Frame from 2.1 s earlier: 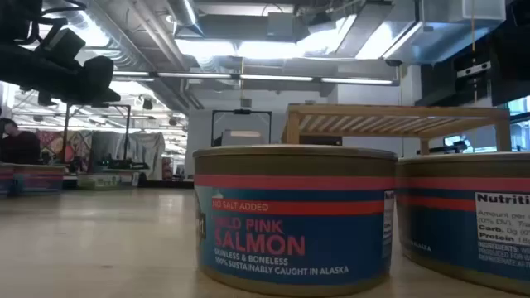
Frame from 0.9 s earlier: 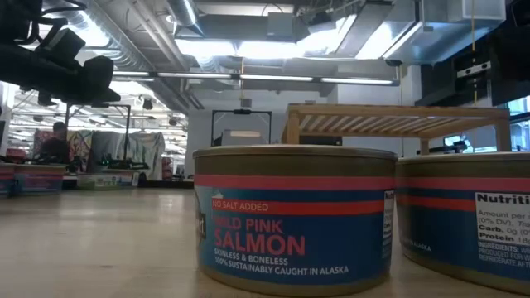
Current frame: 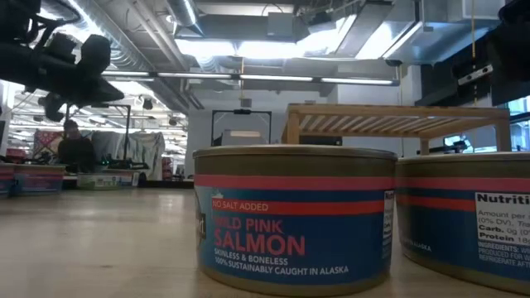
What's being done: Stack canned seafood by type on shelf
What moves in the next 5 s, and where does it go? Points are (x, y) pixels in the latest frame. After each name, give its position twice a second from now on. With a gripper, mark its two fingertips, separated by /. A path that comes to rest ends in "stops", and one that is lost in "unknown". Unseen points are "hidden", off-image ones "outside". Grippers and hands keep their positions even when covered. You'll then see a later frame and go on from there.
green-label tuna can: hidden hidden hidden hidden hidden hidden (190, 190) (170, 190) stops
robot's left gripper: (128, 92)/(128, 92) (151, 67)/(151, 67) (204, 47)/(204, 47) (273, 75)/(273, 75) (283, 150)/(283, 150) (248, 180)/(248, 180) (194, 143)/(194, 143) (290, 61)/(290, 61) (320, 116)/(330, 109) (324, 148)/(334, 148) (326, 173)/(335, 175)
robot's right gripper: (502, 30)/(498, 32) (448, 59)/(446, 61) (436, 62)/(434, 64) (430, 67)/(429, 68) (428, 79)/(427, 80) (424, 104)/(423, 105) (421, 98)/(420, 98) (419, 96)/(418, 96) (419, 95)/(418, 96) (418, 91)/(418, 93) (417, 87)/(406, 99)

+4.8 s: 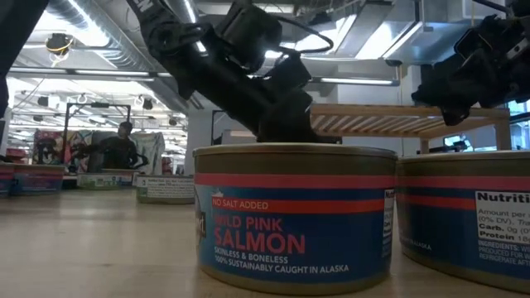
blue and pink salmon can: hidden hidden hidden hidden hidden hidden hidden hidden (335, 44) (318, 58) (308, 87)
robot's left gripper: (321, 160)/(331, 161) (325, 178)/(334, 179) (313, 186)/(324, 182) (313, 186)/(325, 181) (313, 186)/(325, 180) (315, 182)/(327, 176) (315, 175)/(327, 167) (286, 128)/(294, 120) (271, 118)/(278, 113) (247, 151)/(254, 144) (247, 151)/(254, 145)
robot's right gripper: (419, 90)/(414, 97) (416, 96)/(400, 106) (395, 122)/(375, 117) (373, 166)/(351, 148) (372, 188)/(345, 160) (354, 203)/(331, 170) (345, 193)/(331, 170) (352, 137)/(341, 113) (343, 56)/(342, 40) (324, 65)/(326, 53) (310, 101)/(309, 91)

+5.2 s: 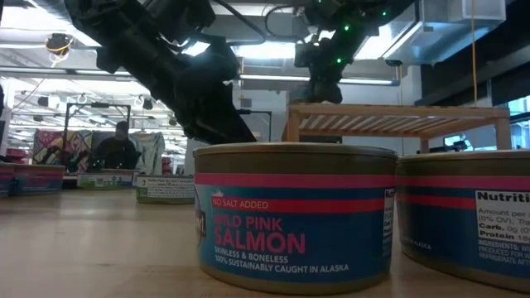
blue and pink salmon can: (306, 99) (303, 103) (299, 105) stops
blue and pink salmon can: (295, 219) (295, 219) (295, 219) (295, 219) (295, 219) (295, 219) (295, 219) (295, 219) (293, 211) (291, 199) (289, 189)
robot's left gripper: (247, 151)/(254, 144) (248, 150)/(255, 143) (248, 150)/(255, 144) (248, 150)/(255, 144) (247, 151)/(254, 146) (264, 125)/(264, 116) (195, 150)/(192, 144) (258, 98)/(247, 65) (288, 158)/(281, 132) (277, 178)/(281, 178) (281, 134)/(290, 130)
robot's right gripper: (309, 107)/(308, 98) (308, 112)/(307, 103) (308, 115)/(308, 103) (311, 106)/(312, 95) (339, 40)/(327, 49) (375, 85)/(347, 92) (373, 79)/(344, 88) (386, 96)/(350, 106) (391, 110)/(352, 121) (387, 102)/(348, 110) (371, 109)/(341, 110)

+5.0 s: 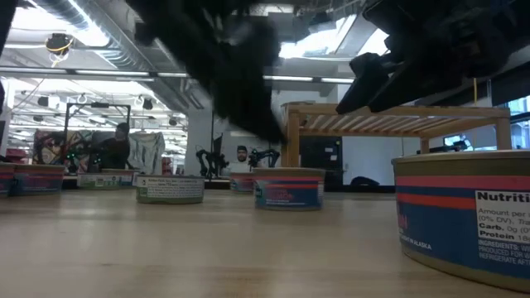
blue and pink salmon can: (289, 189) (288, 189) (290, 189) (291, 184) (291, 179) (292, 170) (302, 122) (317, 24) (310, 41) (304, 71) (298, 88)
robot's left gripper: (281, 134)/(290, 130) (285, 154)/(291, 152) (274, 183)/(278, 186) (270, 186)/(277, 183) (273, 184)/(281, 177) (272, 181)/(281, 174) (262, 144)/(269, 133) (240, 158)/(247, 151) stops
robot's right gripper: (371, 109)/(341, 110) (362, 127)/(329, 118) (344, 159)/(311, 142) (331, 198)/(304, 165) (320, 196)/(295, 161) (302, 197)/(288, 172) (324, 137)/(309, 112) (321, 21)/(318, 8) (311, 47)/(312, 36) (302, 76)/(303, 66) (301, 96)/(301, 87)

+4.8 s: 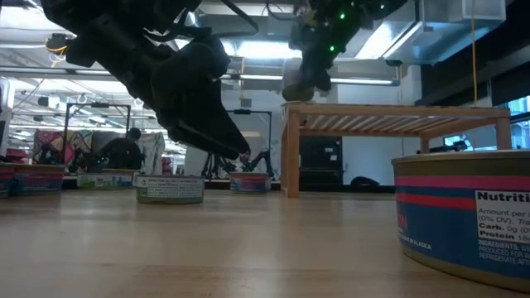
blue and pink salmon can: (299, 85) (297, 91) (296, 94) (299, 92) (302, 90) (304, 90) (305, 90) (305, 90) (305, 90) (304, 90) (313, 50)
robot's left gripper: (238, 156)/(246, 150) (238, 155)/(246, 149) (238, 155)/(246, 150) (238, 155)/(246, 150) (238, 155)/(246, 150) (238, 155)/(246, 150) (238, 155)/(247, 151) (238, 156)/(247, 151) (238, 156)/(247, 151) (238, 155)/(247, 152) (258, 131)/(264, 128)
robot's right gripper: (298, 90)/(299, 81) (298, 99)/(297, 88) (300, 103)/(300, 92) (300, 101)/(300, 96) (303, 105)/(302, 102) (304, 77)/(303, 73) (324, 59)/(329, 57) (315, 78)/(321, 80) (308, 90)/(315, 92) (309, 92)/(312, 92) (317, 50)/(317, 53)

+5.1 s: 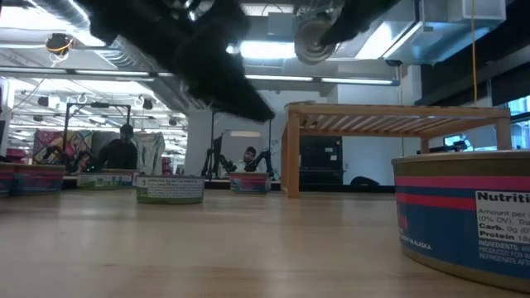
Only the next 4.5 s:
blue and pink salmon can: (316, 41) (314, 26) (312, 12) (309, 2) (310, 7) (306, 1) (296, 28) (292, 62) (295, 76) (298, 88)
robot's left gripper: (269, 114)/(275, 111) (291, 16)/(280, 48) outside/(288, 14) outside/(293, 8) outside outside (289, 26)/(296, 36) (285, 52)/(290, 57) (295, 73)/(298, 80) (298, 85)/(301, 93)
robot's right gripper: (323, 42)/(321, 45) (330, 9)/(326, 23) outside/(315, 21) outside outside outside outside outside/(389, 16) (389, 6)/(387, 26) (389, 6)/(387, 26)

